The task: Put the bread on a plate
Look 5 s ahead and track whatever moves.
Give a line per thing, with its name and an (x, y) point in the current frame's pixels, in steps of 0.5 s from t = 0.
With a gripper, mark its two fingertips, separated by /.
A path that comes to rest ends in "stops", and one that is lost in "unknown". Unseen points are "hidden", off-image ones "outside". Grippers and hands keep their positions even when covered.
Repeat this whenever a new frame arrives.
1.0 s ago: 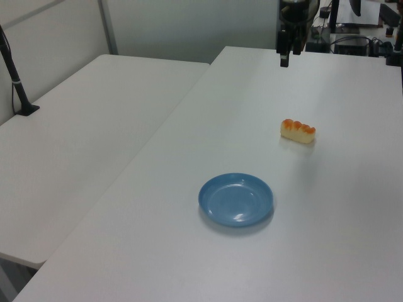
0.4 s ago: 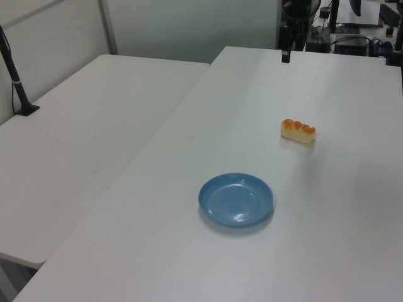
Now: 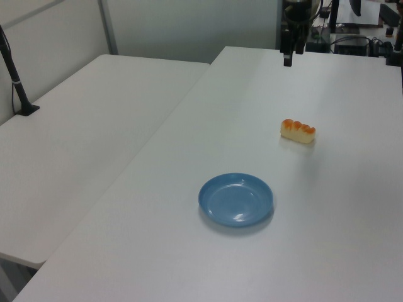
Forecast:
bread roll: (298, 131) (298, 131) (298, 131) (298, 131) (297, 132) (290, 134) (266, 132) (245, 161) (236, 189) (234, 196) (234, 196)
gripper: (299, 55)/(288, 67) (307, 79)/(299, 92) (305, 104)/(296, 117) (308, 118)/(299, 132) (305, 132)/(296, 147) (297, 139)/(290, 148) (271, 133)/(265, 140) (250, 165)/(241, 174) (242, 194)/(230, 205) (246, 190)/(226, 209) (267, 134)/(249, 154)

